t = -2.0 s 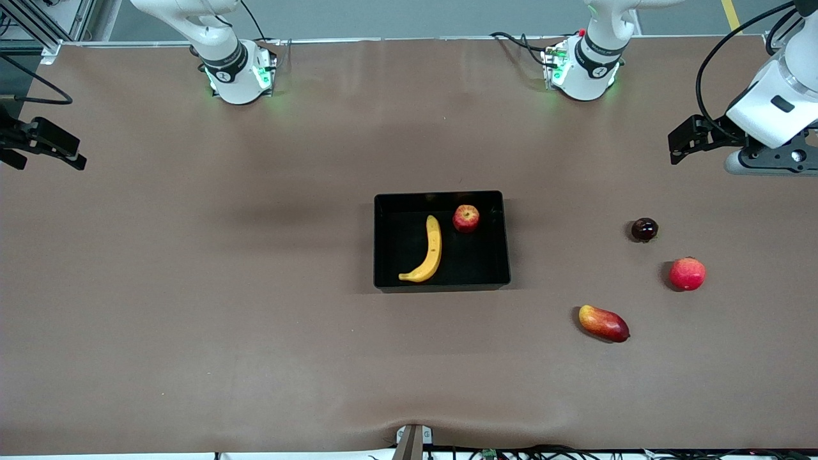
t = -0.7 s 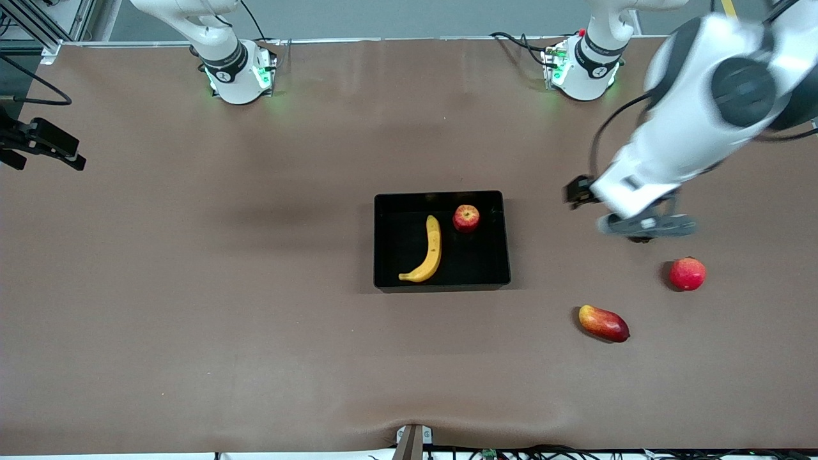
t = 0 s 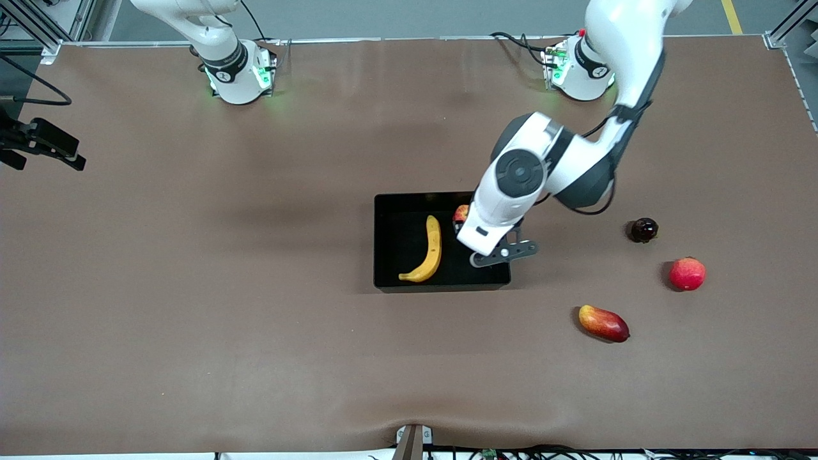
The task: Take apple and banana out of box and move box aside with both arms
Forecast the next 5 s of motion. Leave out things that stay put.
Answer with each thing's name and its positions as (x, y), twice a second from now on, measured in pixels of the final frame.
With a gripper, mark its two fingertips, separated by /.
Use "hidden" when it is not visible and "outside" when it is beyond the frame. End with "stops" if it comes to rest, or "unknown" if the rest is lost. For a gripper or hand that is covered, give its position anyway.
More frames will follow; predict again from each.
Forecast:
red-yellow apple: (467, 218) hidden hidden hidden hidden (561, 245) (606, 261) (607, 267) stops
robot's left gripper: (461, 237)/(499, 229) (447, 230)/(481, 222) (452, 225)/(485, 217) (450, 222)/(477, 215) (456, 240)/(482, 232) (544, 244)/(575, 237) (595, 265)/(623, 259) (594, 270)/(619, 265) (595, 275)/(631, 267) (542, 252)/(582, 247) (448, 234)/(486, 231)
robot's right gripper: (28, 165)/(83, 166) (25, 167)/(79, 169) (28, 172)/(82, 173) (28, 192)/(82, 193) (34, 212)/(88, 211) (71, 220)/(123, 215) (128, 232)/(174, 228) (145, 230)/(190, 229) (169, 224)/(214, 225) (185, 225)/(228, 225) (192, 223)/(234, 223)

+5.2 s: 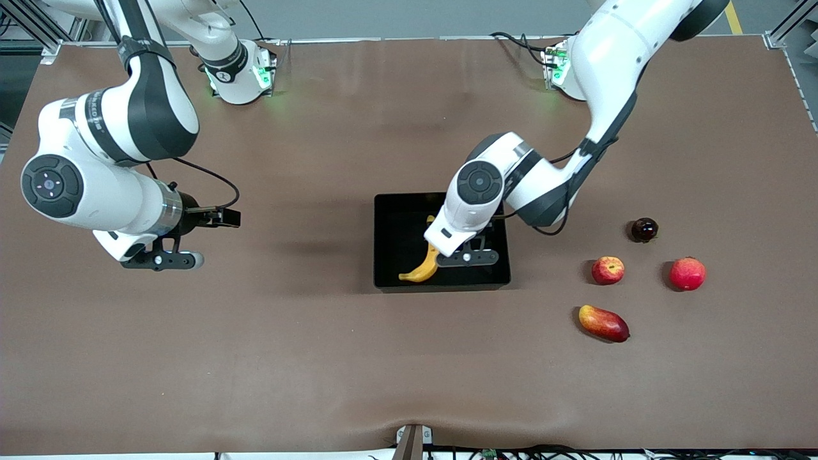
yellow banana: (428, 253) (428, 253) (422, 257) (419, 256) (449, 259) (521, 275) (602, 298) (648, 318) stops
black rectangular box: (441, 240) (441, 240) (441, 240) (441, 240) (441, 240) (441, 240) (441, 240) (434, 243) (420, 254) (389, 259) (312, 262)
robot's left gripper: (436, 239)/(472, 237) (410, 245)/(443, 243) (406, 249)/(427, 247) (412, 250)/(424, 249) (439, 247)/(453, 244) (521, 261)/(536, 257) (597, 288)/(611, 282) (645, 311)/(659, 306) (644, 317)/(657, 312) (644, 323)/(670, 315) (665, 327)/(705, 314)
robot's right gripper: (195, 222)/(236, 222) (215, 224)/(254, 225) (244, 221)/(283, 223) (260, 222)/(298, 223) (282, 229)/(319, 230) (323, 237)/(358, 239) (355, 242)/(379, 243) (371, 244)/(373, 244) (359, 247)/(361, 247) (322, 245)/(324, 245) (250, 251)/(252, 251)

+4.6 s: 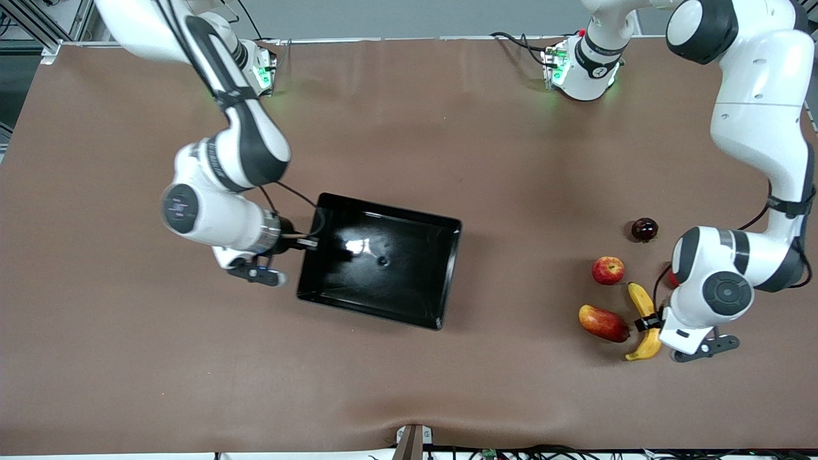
black rectangular box: (380, 261) (297, 263) (217, 263) (185, 261) (173, 262) stops
robot's left gripper: (647, 326)/(678, 316) (667, 325)/(709, 312) (698, 295)/(748, 285) (715, 234)/(771, 221) (695, 198)/(752, 190) (680, 166)/(736, 162) (684, 163)/(739, 161) (675, 166)/(729, 165) stops
robot's right gripper: (312, 245)/(314, 246) (237, 253)/(240, 253) (148, 258)/(150, 258) (127, 260)/(129, 260) (114, 260)/(115, 260) (109, 259)/(120, 259) (26, 281)/(63, 274) (31, 287)/(74, 275) (78, 259)/(123, 256) (48, 184)/(103, 182) (38, 149)/(94, 149)

